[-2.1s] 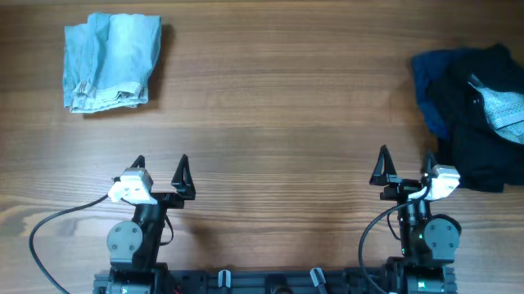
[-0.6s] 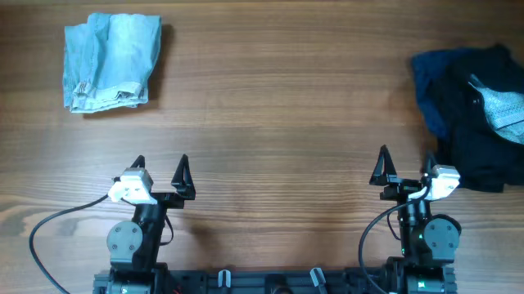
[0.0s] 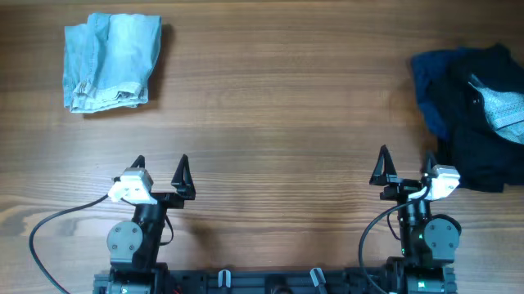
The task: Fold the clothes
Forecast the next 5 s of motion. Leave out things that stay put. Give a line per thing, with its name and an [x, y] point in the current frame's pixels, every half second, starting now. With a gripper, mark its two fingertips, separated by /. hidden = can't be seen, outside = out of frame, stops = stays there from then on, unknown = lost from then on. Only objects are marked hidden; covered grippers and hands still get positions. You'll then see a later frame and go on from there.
robot's right gripper: [384, 147]/[425, 151] [384, 147]/[425, 151] [387, 145]/[425, 150] [415, 141]/[395, 156] [398, 138]/[407, 142] [397, 89]/[428, 110] [472, 75]/[497, 108] [484, 79]/[508, 111] [516, 82]/outside [502, 81]/[520, 110] [488, 82]/[504, 107]

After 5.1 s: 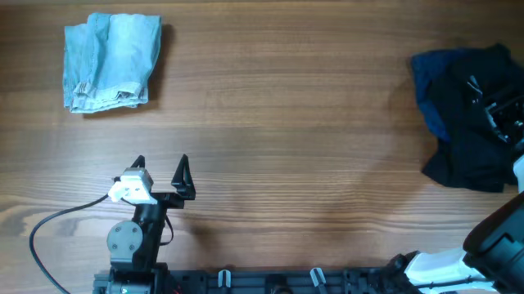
black shorts: [483, 114] [483, 114] [483, 114] [483, 114] [481, 109] [467, 106] [449, 113] [445, 114] [439, 115] stops
robot's right gripper: [488, 82]/[502, 103] [494, 65]/[501, 82] [503, 57]/[511, 80] [504, 68]/[505, 74] [503, 51]/[503, 52] [372, 32]/[372, 32] [299, 52]/[303, 53] [348, 46]/[375, 46] [320, 98]/[351, 88] [336, 111]/[367, 102] [354, 111]/[382, 101]

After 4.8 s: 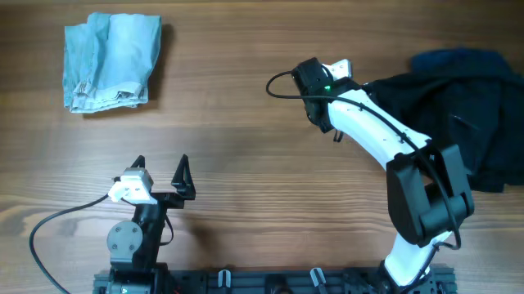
black shorts: [437, 114] [439, 114] [440, 114] [374, 111] [297, 116] [288, 115] [281, 114] stops
robot's left gripper: [144, 157]/[184, 156] [144, 157]/[184, 156] [144, 157]/[184, 156] [144, 157]/[184, 156] [144, 157]/[184, 156] [144, 157]/[184, 156] [146, 156]/[185, 156] [186, 154]/[216, 169] [218, 117]/[256, 124] [266, 119]/[300, 129] [276, 128]/[311, 142]
robot's right gripper: [347, 108]/[376, 99] [367, 112]/[390, 104] [379, 99]/[379, 99] [282, 68]/[283, 68] [211, 68]/[217, 67] [277, 50]/[319, 52] [344, 72]/[382, 85] [376, 65]/[407, 84] [369, 65]/[399, 83] [358, 68]/[383, 87] [356, 71]/[380, 91]

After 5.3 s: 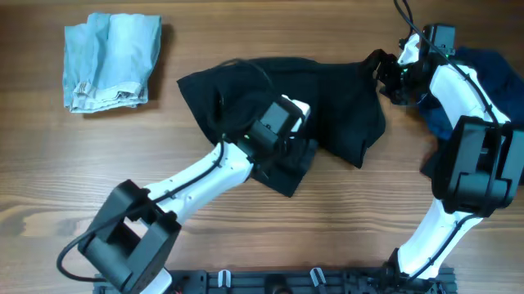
black shorts: [281, 114] [279, 114] [278, 113] [281, 113] [283, 113] [283, 113] [283, 113] [284, 111] [287, 111] [293, 111] [304, 114]
robot's left gripper: [281, 136]/[315, 151] [286, 147]/[319, 164] [293, 158]/[293, 158] [277, 167]/[279, 168] [260, 182]/[295, 199] [270, 178]/[299, 204] [271, 180]/[288, 196] [264, 191]/[265, 191] [220, 167]/[220, 167] [192, 153]/[193, 153] [185, 136]/[185, 136]
robot's right gripper: [356, 70]/[380, 89] [336, 75]/[356, 90] [351, 87]/[351, 87] [377, 88]/[377, 88] [382, 87]/[382, 87] [382, 84]/[382, 84] [382, 84]/[382, 84] [383, 90]/[383, 90] [393, 107]/[394, 107] [411, 107]/[412, 107] [420, 92]/[420, 92]

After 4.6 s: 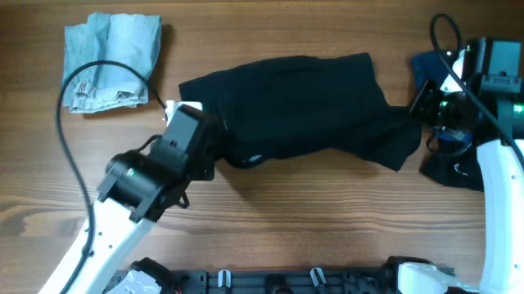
black shorts: [294, 111] [307, 114] [301, 114] [295, 114] [292, 115] [292, 115] [292, 115] [290, 115] [293, 114] stops
robot's left gripper: [191, 151]/[191, 151] [186, 126]/[186, 126] [181, 98]/[181, 98] [169, 90]/[187, 86] [166, 98]/[194, 94] [225, 129]/[225, 129] [209, 128]/[209, 128] [198, 131]/[199, 131] [162, 111]/[162, 111] [243, 133]/[243, 133] [222, 147]/[223, 147]
robot's right gripper: [413, 107]/[414, 107] [417, 84]/[417, 84] [392, 63]/[393, 64] [370, 56]/[386, 64] [370, 62]/[398, 74] [349, 111]/[349, 111] [349, 124]/[349, 124] [352, 124]/[352, 124] [366, 98]/[380, 104] [366, 114]/[366, 114] [361, 132]/[361, 132]

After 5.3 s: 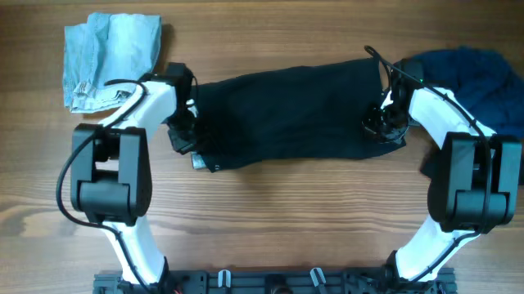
black shorts: [295, 115] [281, 120] [281, 120] [281, 120] [281, 120] [284, 120] [279, 123] [273, 123] [272, 119] [286, 115] [277, 108]
robot's left gripper: [209, 151]/[209, 151] [180, 128]/[185, 125] [175, 125]/[209, 110] [170, 134]/[202, 117] [170, 133]/[198, 115] [181, 129]/[200, 116] [203, 126]/[203, 126] [148, 113]/[148, 113] [219, 84]/[220, 84] [254, 84]/[254, 84] [205, 77]/[206, 77]
robot's right gripper: [365, 135]/[366, 135] [368, 99]/[393, 112] [364, 89]/[397, 101] [364, 90]/[397, 101] [364, 90]/[397, 101] [362, 89]/[395, 101] [359, 91]/[391, 103] [359, 91]/[390, 103] [342, 97]/[373, 109] [340, 107]/[367, 120] [339, 106]/[367, 120]

